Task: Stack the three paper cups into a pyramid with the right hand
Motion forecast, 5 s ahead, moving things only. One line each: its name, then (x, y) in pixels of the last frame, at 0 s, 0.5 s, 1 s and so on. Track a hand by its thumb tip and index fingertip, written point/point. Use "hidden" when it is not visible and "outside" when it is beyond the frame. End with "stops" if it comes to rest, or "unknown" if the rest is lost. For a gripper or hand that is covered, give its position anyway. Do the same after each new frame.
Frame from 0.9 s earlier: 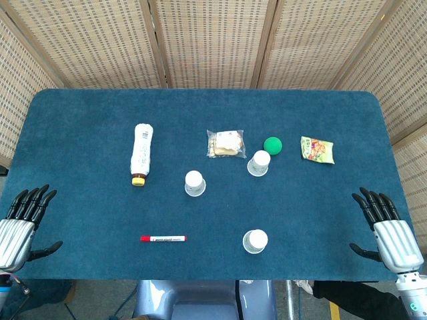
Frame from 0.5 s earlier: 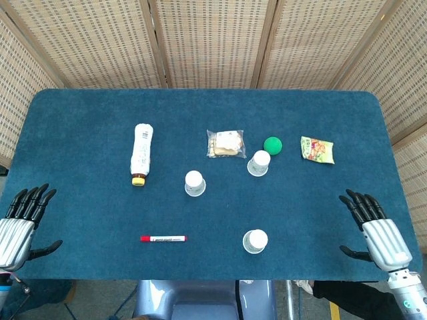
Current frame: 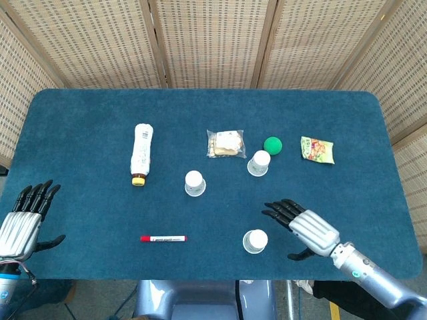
white paper cup: (255, 241) (255, 241) (252, 234) (246, 209) (236, 175) (232, 166) (237, 168) stops
white paper cup: (195, 183) (195, 183) (195, 183) (195, 183) (195, 183) (195, 183) (195, 183) (195, 183) (195, 183) (194, 185) (214, 157)
left robot hand: (65, 236)/(60, 185) (65, 233)/(61, 183) (65, 233)/(60, 182) (64, 230)/(59, 180) (63, 227)/(57, 177) (63, 225)/(56, 175) (63, 226)/(57, 176) stops
right robot hand: (288, 256)/(262, 212) (262, 257)/(232, 225) (255, 246)/(238, 223) (246, 217)/(239, 202) (233, 183)/(227, 167) (226, 173)/(218, 154) (233, 176)/(216, 141) (216, 192)/(192, 154) (200, 200)/(178, 168) (193, 198)/(182, 178) (211, 169)/(205, 150)

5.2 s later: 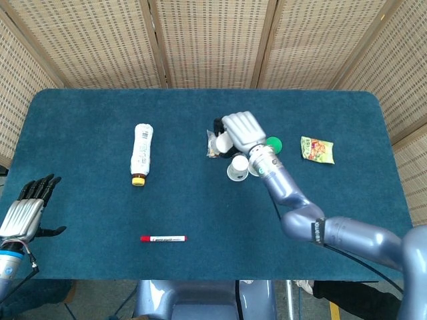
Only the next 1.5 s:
white paper cup: (224, 143) (250, 150) (251, 155) (251, 158)
right robot hand: (220, 155)/(216, 135) (247, 159)/(245, 141) (249, 163)/(244, 140) (250, 165)/(239, 124)

